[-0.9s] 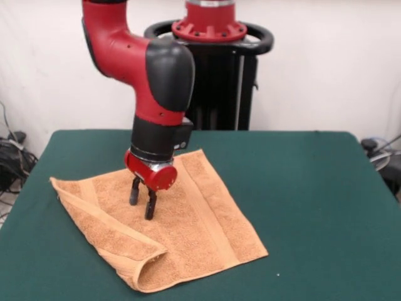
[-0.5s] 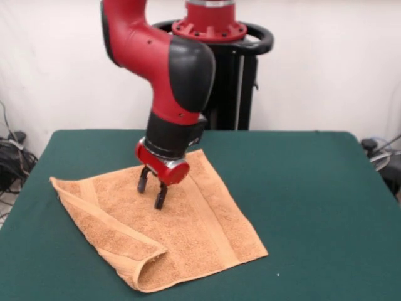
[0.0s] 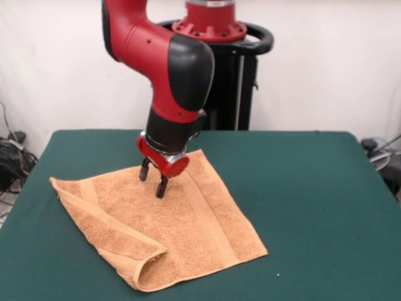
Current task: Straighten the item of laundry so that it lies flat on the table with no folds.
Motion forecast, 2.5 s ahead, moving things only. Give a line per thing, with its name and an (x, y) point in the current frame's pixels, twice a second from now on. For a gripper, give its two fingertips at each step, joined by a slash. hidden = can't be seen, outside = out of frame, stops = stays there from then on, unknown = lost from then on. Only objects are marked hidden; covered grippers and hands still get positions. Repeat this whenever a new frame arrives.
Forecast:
gripper: (159, 193)/(147, 182) (160, 195)/(149, 183) (160, 198)/(150, 185) (160, 200)/(151, 187) (160, 201)/(155, 190) (159, 203)/(156, 191)

